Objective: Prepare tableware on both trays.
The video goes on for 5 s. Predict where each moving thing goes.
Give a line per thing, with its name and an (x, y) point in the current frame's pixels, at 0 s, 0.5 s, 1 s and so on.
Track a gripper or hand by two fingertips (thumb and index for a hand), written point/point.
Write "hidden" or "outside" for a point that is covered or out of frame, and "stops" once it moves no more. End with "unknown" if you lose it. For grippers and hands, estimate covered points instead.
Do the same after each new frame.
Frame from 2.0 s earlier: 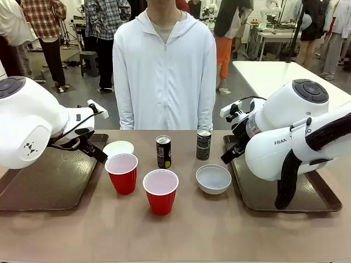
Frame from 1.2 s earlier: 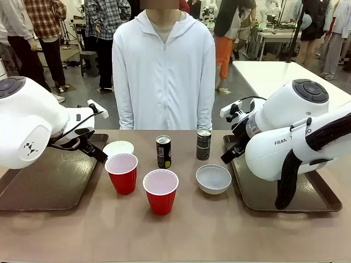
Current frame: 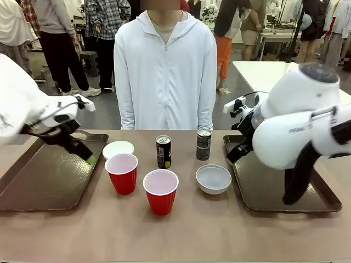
red plastic cup: (122, 173) (122, 173) (122, 173) (122, 173) (122, 173) (122, 173) (122, 173) (122, 173) (122, 173) (128, 130) (154, 67)
hand on the left: outside outside outside outside outside outside (139, 108)/(138, 116) (135, 131)/(116, 139) (141, 163)/(108, 172) (138, 112)/(120, 133) (145, 50)/(166, 68)
robot's left gripper: (90, 162)/(73, 151) (53, 172)/(40, 161) (56, 169)/(42, 161) (15, 143)/(16, 155) outside outside stops
robot's right gripper: (250, 149)/(231, 161) (277, 158)/(256, 168) (275, 163)/(254, 168) (321, 165)/(314, 151) (344, 173)/(343, 155) (337, 166)/(333, 148) (337, 166)/(334, 148) (337, 166)/(334, 148) (329, 160)/(320, 141) (298, 143)/(271, 134) (262, 151)/(234, 149)

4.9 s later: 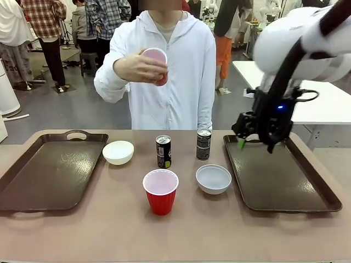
red plastic cup: (155, 66) (151, 70) (61, 118) (37, 139) stops
gray bowl: (213, 179) (213, 179) (213, 179) (213, 179) (213, 179) (213, 179) (211, 178) (219, 173) (227, 167) (267, 169) (289, 167)
hand on the left: (146, 49)/(167, 67) (143, 52)/(162, 70) (77, 105)/(41, 112) (50, 127)/(16, 127) (45, 111)/(23, 111) outside outside outside outside outside outside
hand on the right: outside outside outside outside outside outside outside outside (182, 124)/(183, 128) (192, 122)/(200, 125) (196, 134)/(208, 136)
robot's right gripper: (268, 152)/(240, 149) (256, 149)/(228, 149) (257, 150)/(229, 150) (242, 168)/(216, 170) (233, 175)/(215, 177) (229, 179)/(217, 180) (223, 179)/(222, 179) (225, 175)/(224, 176) (233, 157)/(232, 157) (287, 169)/(286, 170) (312, 166)/(311, 166)

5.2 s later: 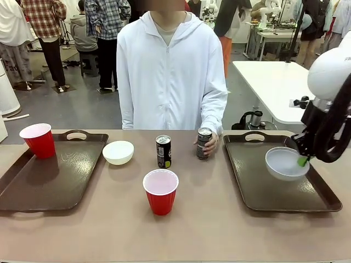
gray bowl: (287, 164) (270, 169) (273, 172) (276, 174) (279, 177) (267, 176) (264, 177) stops
black soda can: (204, 144) (249, 136) (257, 140) (264, 143) (272, 147) stops
hand on the right: (195, 143)/(205, 145) (238, 138)/(254, 138) outside outside outside outside outside outside outside outside outside
robot's right gripper: (303, 164)/(302, 164) (286, 171)/(285, 170) (320, 202)/(318, 202) (306, 193)/(305, 193) (294, 177)/(293, 177) (281, 177)/(280, 177) (287, 178)/(271, 177) (298, 171)/(274, 169) (313, 165)/(281, 164) stops

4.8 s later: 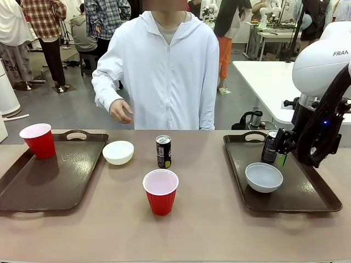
black and lime Pepsi can: (163, 152) (163, 152) (163, 151) (157, 133) (156, 75) (152, 83) (89, 127) (71, 141) (64, 146) stops
hand on the left: (133, 113)/(131, 121) (152, 128)/(154, 141) (162, 137)/(166, 153) (161, 125)/(159, 140) (150, 68)/(165, 83) (145, 80)/(159, 89) (99, 122)/(83, 129) (80, 140)/(60, 143) (81, 131)/(70, 134) outside outside
robot's left gripper: outside outside (4, 114)/outside (36, 125)/(11, 129) (75, 135)/(50, 135) (89, 146)/(69, 141) (30, 165)/(14, 154) (21, 166)/(5, 156) (78, 142)/(56, 139) (105, 138)/(83, 134) (111, 141)/(88, 138)
robot's right gripper: (313, 166)/(281, 164) (321, 161)/(290, 157) (342, 153)/(325, 139) outside outside stops

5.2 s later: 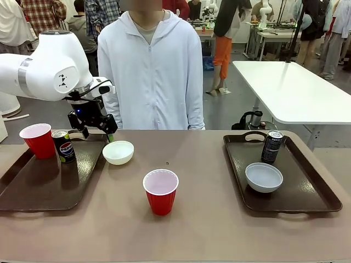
red plastic cup: (161, 191) (161, 191) (161, 191) (161, 191) (161, 191) (161, 191) (160, 166) (191, 153) (222, 140) (253, 128) (252, 138)
white bowl: (118, 152) (118, 152) (118, 152) (118, 152) (118, 152) (122, 153) (121, 156) (101, 157) (82, 157) (63, 157) (55, 161)
hand on the right: outside outside outside (183, 113)/(186, 116) (175, 144)/(186, 143) (152, 184)/(177, 204) (148, 159)/(172, 175) (178, 147)/(203, 160) (208, 136)/(234, 145) (238, 124)/(265, 130) (240, 123)/(256, 126)
robot's left gripper: (110, 140)/(88, 137) (114, 142)/(92, 138) (116, 146)/(95, 143) (116, 150)/(99, 147) (113, 154)/(101, 151) (109, 154)/(107, 154) (109, 153)/(108, 153) (99, 146)/(98, 146) (73, 145)/(72, 145) (47, 156)/(46, 156) (30, 162)/(29, 162)

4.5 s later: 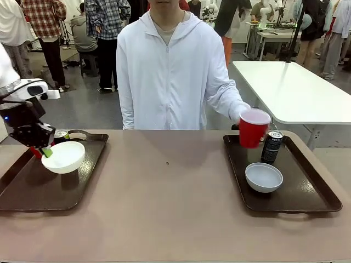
red plastic cup: (253, 128) (252, 138) (250, 146) stops
white bowl: (63, 157) (55, 161) (50, 165) (55, 167) stops
hand on the right: (238, 124)/(265, 130) (240, 123)/(256, 126) (241, 122)/(248, 123) outside outside outside outside outside outside outside outside
robot's left gripper: (47, 156)/(46, 156) (30, 162)/(29, 162) (38, 165)/(37, 165) (45, 165)/(37, 165) (47, 157)/(24, 156) (42, 146)/(17, 145) (43, 144)/(18, 143) (43, 144)/(18, 143) (44, 121)/(27, 125) (9, 114)/(5, 131) outside

